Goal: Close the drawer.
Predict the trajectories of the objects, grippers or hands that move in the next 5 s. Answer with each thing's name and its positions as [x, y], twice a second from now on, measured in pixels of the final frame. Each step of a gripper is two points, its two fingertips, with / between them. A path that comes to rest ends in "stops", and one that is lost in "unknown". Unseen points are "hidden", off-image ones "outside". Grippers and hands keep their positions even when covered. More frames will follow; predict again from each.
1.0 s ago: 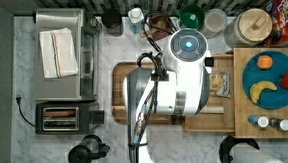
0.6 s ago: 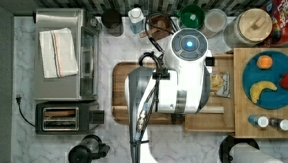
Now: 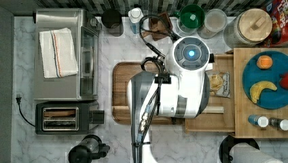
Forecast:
wooden drawer with black handle: [209, 93] [209, 93] [209, 93] [209, 93] [209, 93] [209, 93] [215, 93] [228, 93] [242, 93] [253, 93] [256, 93]
small bag of chips: [211, 84] [211, 84] [211, 84] [211, 84] [211, 84] [211, 84] [216, 84] [226, 84] hidden hidden hidden
pale butter stick: [211, 109] [211, 109] [211, 109] [211, 109] [211, 109] [211, 109] [216, 109] [227, 109] hidden hidden hidden
gripper: [177, 74]/[167, 67] [169, 83]/[149, 79] [148, 88]/[140, 88] [151, 84]/[147, 84] [157, 89]/[153, 89] [165, 90]/[161, 90] [178, 96]/[175, 97] [192, 94]/[188, 95] [205, 93]/[202, 93] [219, 92]/[216, 92] [219, 90]/[216, 91]

